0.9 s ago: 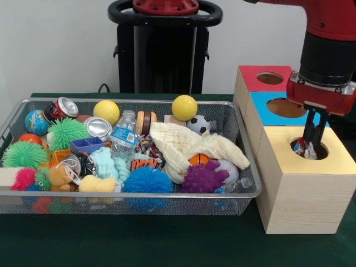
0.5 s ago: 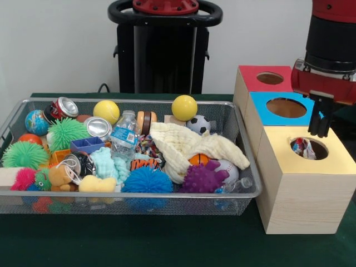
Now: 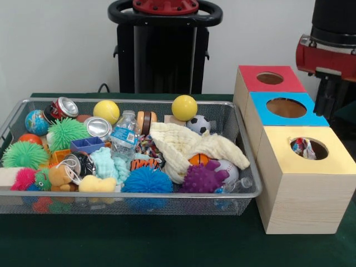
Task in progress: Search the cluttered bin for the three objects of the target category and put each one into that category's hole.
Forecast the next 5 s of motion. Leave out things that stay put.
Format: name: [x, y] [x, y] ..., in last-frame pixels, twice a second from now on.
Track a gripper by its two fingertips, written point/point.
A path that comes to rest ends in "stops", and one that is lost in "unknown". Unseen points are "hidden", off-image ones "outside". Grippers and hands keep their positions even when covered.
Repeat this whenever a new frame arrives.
gripper: [319, 112]/[319, 112] [318, 93]/[318, 93] [285, 80]/[285, 80] [251, 79]/[251, 79] [231, 86]/[231, 86] [212, 95]/[212, 95] [192, 106]/[192, 106] [171, 113]/[171, 113] [163, 117]/[163, 117] [168, 122]/[168, 122] [167, 130]/[167, 130]

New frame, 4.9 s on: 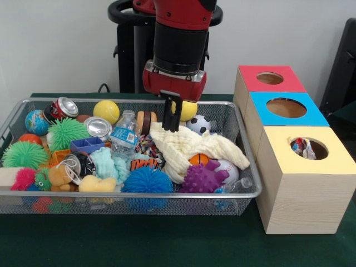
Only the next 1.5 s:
gripper: [167, 128]/[167, 128] [159, 134]/[159, 134] [151, 137]/[151, 137] [151, 142]/[151, 142]

